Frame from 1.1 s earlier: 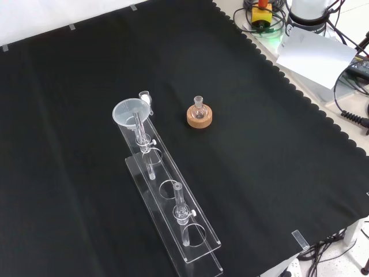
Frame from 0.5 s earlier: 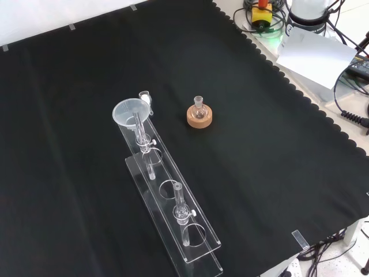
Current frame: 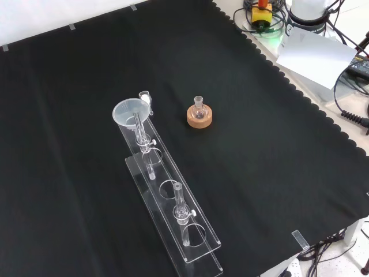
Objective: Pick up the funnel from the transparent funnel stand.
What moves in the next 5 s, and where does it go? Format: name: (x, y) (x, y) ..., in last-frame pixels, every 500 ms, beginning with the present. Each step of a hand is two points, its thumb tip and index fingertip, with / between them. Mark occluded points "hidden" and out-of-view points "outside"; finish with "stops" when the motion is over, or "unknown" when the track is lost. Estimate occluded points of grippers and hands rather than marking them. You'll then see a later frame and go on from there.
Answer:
translucent plastic funnel: (132, 115) (132, 115) (132, 115) (132, 115) (132, 115) (132, 115) (132, 115) (132, 115) (132, 115) (134, 114) (137, 109)
five-fingered robot hand: outside outside (132, 33)/(97, 34) (132, 51)/(95, 53) (133, 80)/(93, 84) (144, 102)/(95, 101) (155, 107)/(100, 116) (157, 109)/(102, 121) (159, 112)/(103, 125) (160, 115)/(105, 130) (162, 113)/(112, 124)

